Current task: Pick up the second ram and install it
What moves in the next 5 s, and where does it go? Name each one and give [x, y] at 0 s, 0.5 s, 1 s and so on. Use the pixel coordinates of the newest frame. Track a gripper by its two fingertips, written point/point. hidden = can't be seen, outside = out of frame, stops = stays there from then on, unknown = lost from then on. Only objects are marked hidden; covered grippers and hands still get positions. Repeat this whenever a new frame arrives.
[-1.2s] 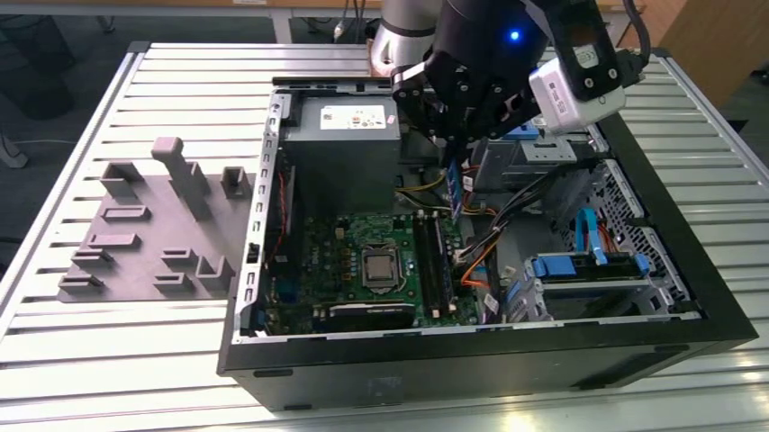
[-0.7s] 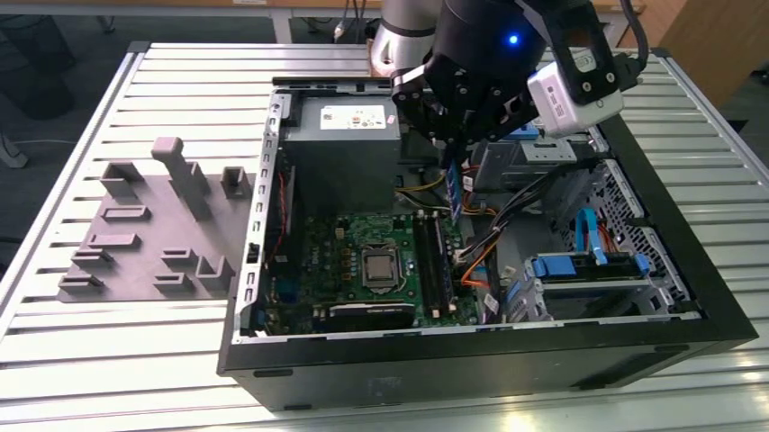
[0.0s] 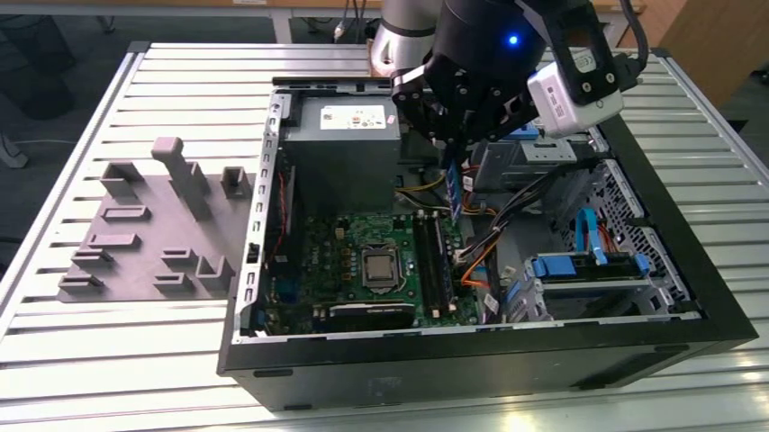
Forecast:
blue RAM stick: [454, 187] [453, 191] [453, 194] [452, 195] [452, 196] [452, 197] [452, 198] [452, 200] [451, 203] stops
gripper: [447, 164]/[443, 164] [447, 165]/[443, 165] [446, 168]/[442, 168] [446, 169]/[442, 168] [445, 171]/[442, 171] [445, 172]/[441, 172] [444, 173]/[441, 173] [444, 174]/[440, 174] [443, 179]/[439, 179] stops

